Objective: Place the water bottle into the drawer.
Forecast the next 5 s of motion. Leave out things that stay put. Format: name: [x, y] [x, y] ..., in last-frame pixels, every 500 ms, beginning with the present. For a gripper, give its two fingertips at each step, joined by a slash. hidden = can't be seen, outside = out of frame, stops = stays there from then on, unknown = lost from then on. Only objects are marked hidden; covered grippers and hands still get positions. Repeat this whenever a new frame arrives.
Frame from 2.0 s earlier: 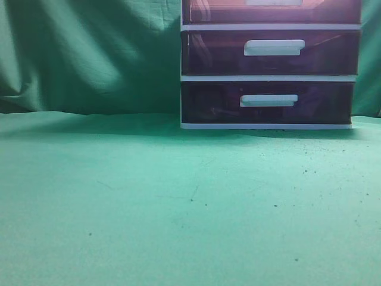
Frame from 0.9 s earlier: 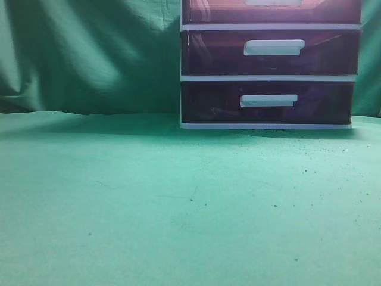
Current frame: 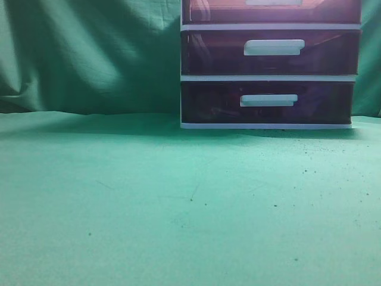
clear plastic water bottle: hidden hidden hidden hidden hidden [15, 3] [14, 4] [14, 5] [6, 11] stops

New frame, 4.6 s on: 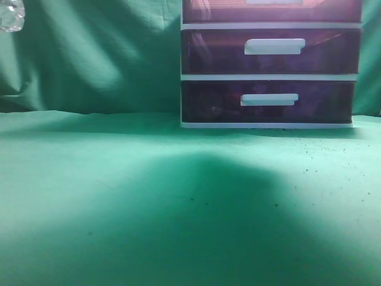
clear plastic water bottle: [8, 11] [8, 11] [8, 10] [9, 9] [16, 6] [25, 2] hidden hidden [196, 4] [201, 4] [237, 5]
translucent purple drawer with white handle: [271, 8] [271, 8] [273, 8] [279, 5] stops
black robot gripper: outside outside [270, 1]/[281, 1] [298, 4]/[308, 6] [313, 6]/[324, 9] [321, 10]/[333, 14] stops

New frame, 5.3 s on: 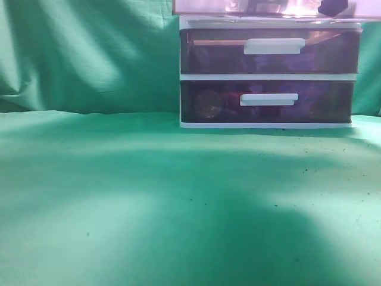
clear plastic water bottle: [283, 7] [282, 7] [272, 9] [262, 10] stops
translucent purple drawer with white handle: [280, 4] [281, 4] [277, 5] [273, 7] stops
black robot gripper: [320, 10]/[332, 14] [322, 12]/[334, 15] [294, 6]/[306, 7] [267, 1]/[280, 0] [265, 4]/[276, 1] [263, 6]/[273, 1] [262, 12]/[272, 4] outside outside outside outside

